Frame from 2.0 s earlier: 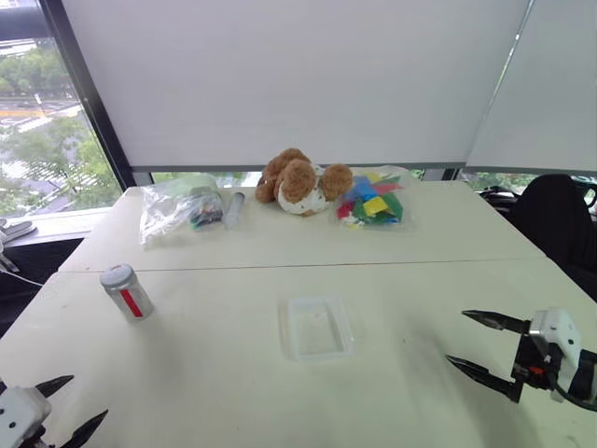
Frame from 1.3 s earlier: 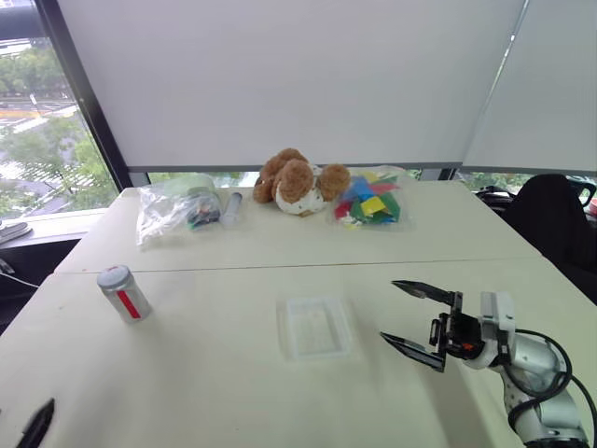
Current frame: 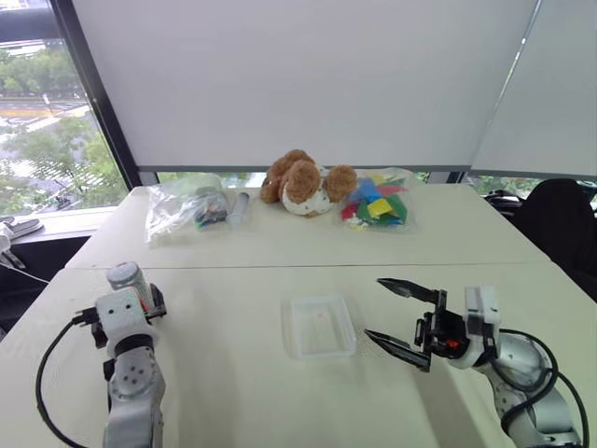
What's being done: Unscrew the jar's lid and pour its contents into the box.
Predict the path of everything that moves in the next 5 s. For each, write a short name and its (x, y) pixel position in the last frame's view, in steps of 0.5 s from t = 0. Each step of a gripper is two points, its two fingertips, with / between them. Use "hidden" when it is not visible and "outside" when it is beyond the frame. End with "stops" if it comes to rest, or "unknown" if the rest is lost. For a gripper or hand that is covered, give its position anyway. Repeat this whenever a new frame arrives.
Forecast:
silver jar: (133, 292) (133, 292) (133, 292) (136, 289) (239, 279) (291, 295) (293, 296) (306, 325) (300, 318) (292, 291) (298, 294)
silver lid with red mark: (122, 273) (122, 273) (122, 273) (127, 271) (236, 253) (291, 268) (293, 269) (309, 296) (302, 289) (291, 263) (298, 267)
left gripper: (99, 288)/(151, 283) (101, 283)/(150, 278) (103, 279)/(149, 273) (114, 281)/(147, 275) (240, 259)/(255, 278) (291, 270)/(306, 300) (292, 272)/(309, 301) (307, 294)/(319, 336) (301, 290)/(315, 330) (290, 268)/(307, 296) (298, 271)/(314, 300)
right gripper: (376, 280)/(364, 329) (376, 277)/(362, 326) (374, 272)/(358, 320) (372, 268)/(355, 315) (337, 237)/(324, 278) (288, 241)/(272, 282) (275, 246)/(265, 276) (278, 280)/(292, 322) (281, 248)/(298, 304) (279, 233)/(269, 278) (272, 232)/(260, 274)

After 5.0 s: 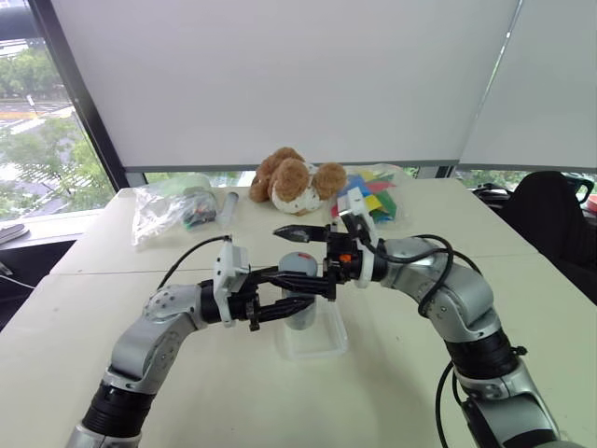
silver jar: (298, 294) (297, 299) (297, 299) (298, 301) (298, 301) (298, 301) (282, 291) (272, 284) (262, 274) (270, 263) (298, 255)
silver lid with red mark: (298, 267) (297, 271) (297, 273) (298, 274) (298, 275) (308, 249) (437, 286) (476, 326) (471, 329) hidden hidden
left gripper: (298, 271)/(314, 300) (297, 274)/(312, 304) (297, 276)/(312, 307) (297, 277)/(312, 308) (297, 277)/(312, 309) (298, 277)/(314, 309) (282, 270)/(298, 298) (272, 264)/(287, 288) (266, 256)/(275, 281) (278, 251)/(283, 274) (304, 254)/(315, 258)
right gripper: (272, 232)/(260, 274) (283, 241)/(275, 284) (314, 239)/(310, 278) (289, 242)/(286, 289) (281, 250)/(277, 297) (290, 236)/(292, 264) (431, 270)/(416, 283) (471, 303)/(449, 318) (441, 281)/(422, 319) (393, 302)/(380, 346) (404, 309)/(389, 348)

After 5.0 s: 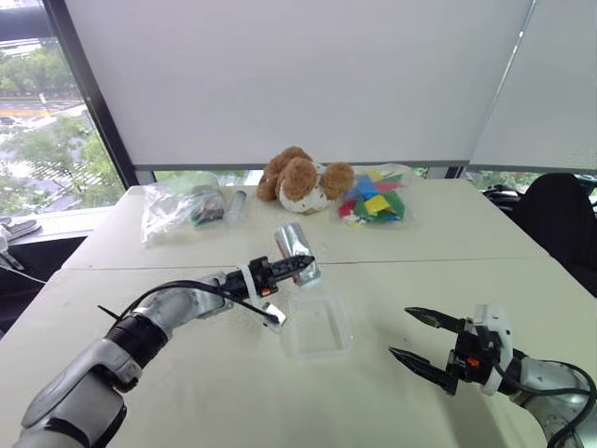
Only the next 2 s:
silver jar: (298, 255) (309, 259) (275, 257) (157, 293) (112, 304)
brown pellet: hidden (315, 306) (324, 326) (318, 325) (324, 326)
left gripper: (304, 254)/(315, 258) (314, 263)/(326, 268) (282, 242)/(288, 265) (142, 281)/(170, 282) (92, 298)/(126, 291)
right gripper: (404, 309)/(389, 348) (404, 308)/(387, 345) (400, 299)/(382, 336) (379, 287)/(367, 337) (373, 287)/(363, 339)

